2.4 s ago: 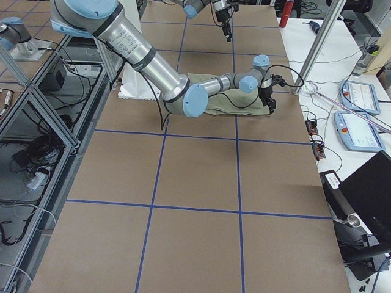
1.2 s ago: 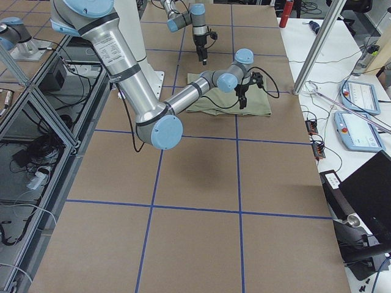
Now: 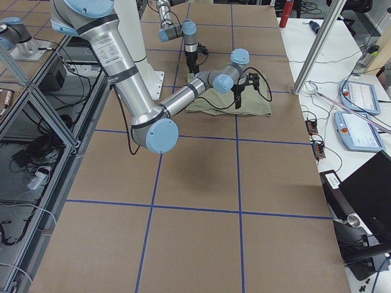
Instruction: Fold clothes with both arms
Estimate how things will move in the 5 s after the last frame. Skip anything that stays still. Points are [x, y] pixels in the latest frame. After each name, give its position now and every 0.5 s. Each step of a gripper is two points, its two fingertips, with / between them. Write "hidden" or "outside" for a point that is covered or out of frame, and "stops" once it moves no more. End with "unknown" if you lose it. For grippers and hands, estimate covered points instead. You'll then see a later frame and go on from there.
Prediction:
robot's left gripper: [191, 74]/[196, 79] [191, 75]/[194, 79] [192, 76]/[193, 78] [190, 77]/[192, 79] [190, 77]/[190, 78] [188, 73]/[189, 73] stops
robot's right gripper: [235, 96]/[237, 108] [235, 96]/[237, 108] [235, 96]/[237, 109] [235, 96]/[237, 109] [235, 96]/[236, 109] [219, 89]/[216, 101] [198, 88]/[191, 99] [192, 96]/[184, 105] stops

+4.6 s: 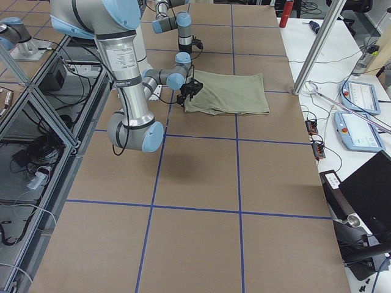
olive green garment: [226, 93] [226, 93] [226, 93] [226, 93] [226, 93] [226, 93] [226, 93] [225, 93] [221, 92] [214, 90] [214, 90]
robot's left gripper: [187, 72]/[187, 72] [187, 72]/[187, 73] [187, 72]/[187, 72] [187, 72]/[187, 72] [187, 72]/[187, 73] [187, 72]/[187, 73] [187, 72]/[187, 72] [187, 72]/[187, 72] [186, 72]/[186, 72] [171, 72]/[171, 72] [164, 63]/[164, 63]
robot's right gripper: [191, 99]/[183, 107] [191, 99]/[183, 107] [189, 101]/[185, 106] [190, 100]/[184, 106] [190, 99]/[182, 107] [189, 100]/[181, 108] [188, 103]/[183, 107] [186, 103]/[186, 104] [187, 98]/[186, 99] [179, 89]/[179, 90] [170, 82]/[170, 83]

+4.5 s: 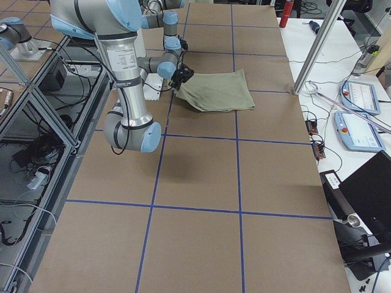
robot's left gripper: [171, 72]/[171, 73] [164, 63]/[164, 63] [171, 61]/[171, 61] [191, 56]/[191, 56] [208, 58]/[208, 58] [217, 62]/[218, 63] [228, 64]/[230, 66] [235, 55]/[241, 60] [241, 44]/[245, 49] [244, 32]/[246, 37] [245, 28]/[247, 33]
robot's right gripper: [179, 90]/[179, 90] [170, 82]/[170, 83] [173, 80]/[173, 80] [196, 77]/[196, 77] [220, 80]/[219, 80] [228, 85]/[228, 86] [231, 90]/[228, 93] [242, 85]/[233, 95] [237, 80]/[229, 90] [225, 79]/[222, 88] [223, 81]/[223, 90]

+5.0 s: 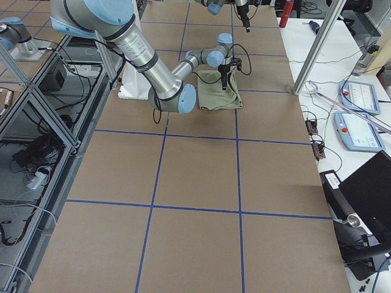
robot's left gripper: [245, 28]/[248, 33] [246, 25]/[249, 30] [247, 24]/[250, 29] [247, 15]/[248, 21] [244, 1]/[242, 7] outside outside outside outside outside outside
robot's right gripper: [223, 81]/[224, 90] [234, 84]/[235, 93] [247, 83]/[249, 92] [253, 81]/[256, 91] [255, 104]/[259, 117] [250, 148]/[257, 164] [234, 179]/[241, 199] [221, 193]/[226, 214] [220, 194]/[225, 215] [219, 195]/[224, 217] [215, 199]/[218, 221]

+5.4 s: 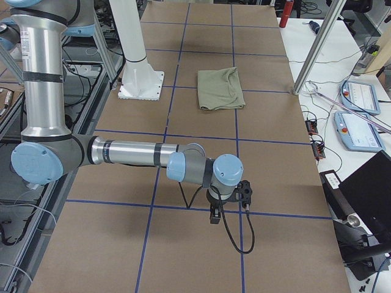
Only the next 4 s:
robot's right gripper: [213, 195]/[213, 218] [213, 187]/[212, 210] [213, 187]/[212, 209] [214, 186]/[213, 208] stops

